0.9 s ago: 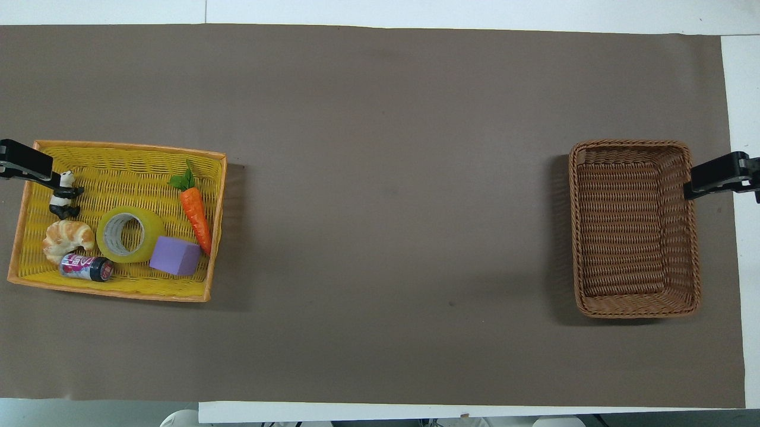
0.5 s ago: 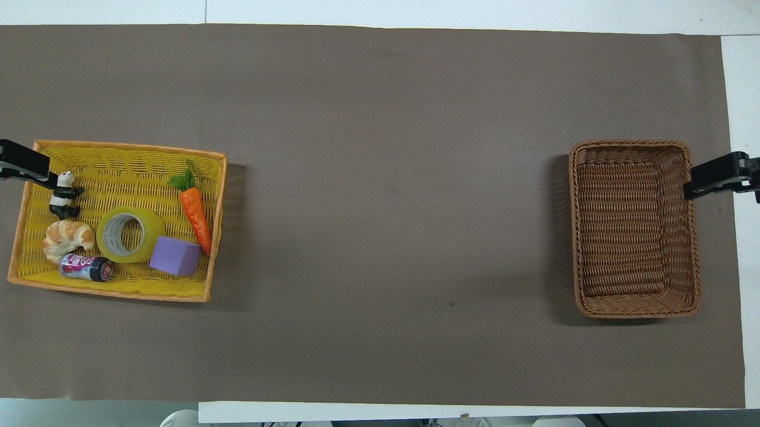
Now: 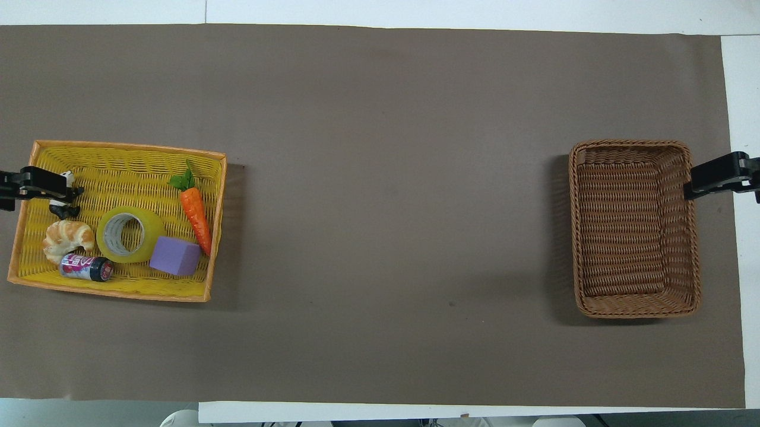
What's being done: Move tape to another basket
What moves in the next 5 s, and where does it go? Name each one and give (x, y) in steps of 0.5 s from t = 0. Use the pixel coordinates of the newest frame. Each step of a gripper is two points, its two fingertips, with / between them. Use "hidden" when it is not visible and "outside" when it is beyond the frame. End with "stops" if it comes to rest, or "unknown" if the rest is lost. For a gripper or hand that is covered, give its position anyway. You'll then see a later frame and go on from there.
yellow tape roll: (129, 235) (129, 235) (129, 235) (129, 235) (134, 234) (130, 225) (170, 199) (296, 197) (350, 210) stops
robot's left gripper: (64, 203)/(10, 212) (103, 243)/(58, 251) (114, 237)/(81, 243) (121, 234)/(93, 237) (130, 236)/(106, 238) (123, 230)/(113, 230) (115, 185)/(104, 186) (296, 204)/(286, 207) (334, 217)/(323, 219) stops
robot's right gripper: (755, 196)/(688, 192) (755, 196)/(688, 192) (755, 196)/(688, 192) (755, 196)/(688, 192) (755, 196)/(688, 192) (755, 196)/(688, 192) outside/(696, 193) (700, 198)/(649, 197) (565, 191)/(541, 179) (433, 191)/(413, 175) (393, 199)/(374, 182)

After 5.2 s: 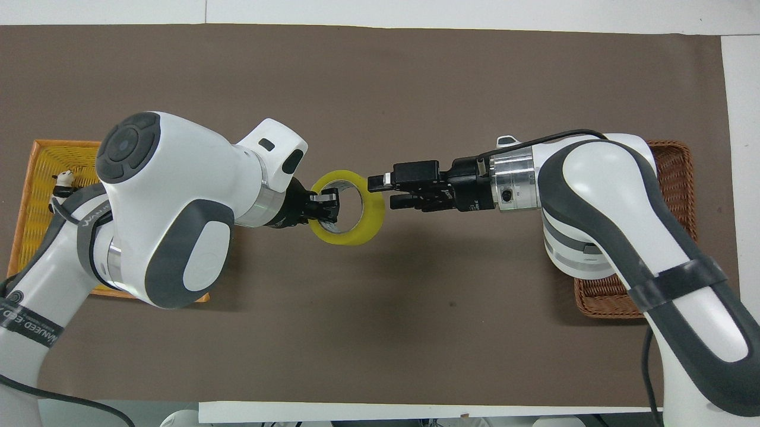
yellow tape roll: (346, 208) (346, 208) (346, 208) (346, 208) (383, 203) (506, 200) (638, 218) (636, 226) (623, 229) stops
robot's left gripper: (330, 214)/(320, 217) (330, 214)/(320, 217) (330, 214)/(320, 217) (334, 201)/(308, 208) (139, 145)/(85, 163) (6, 159)/outside (26, 160)/outside (22, 179)/outside (11, 173)/outside (33, 172)/outside (39, 172)/outside
robot's right gripper: (390, 202)/(371, 185) (378, 210)/(357, 199) (371, 210)/(359, 204) (371, 210)/(359, 205) (385, 210)/(372, 205) (534, 192)/(529, 185) (676, 224)/(676, 223) (645, 222)/(644, 222) (632, 231)/(630, 233) (641, 228)/(636, 234) (678, 203)/(658, 222)

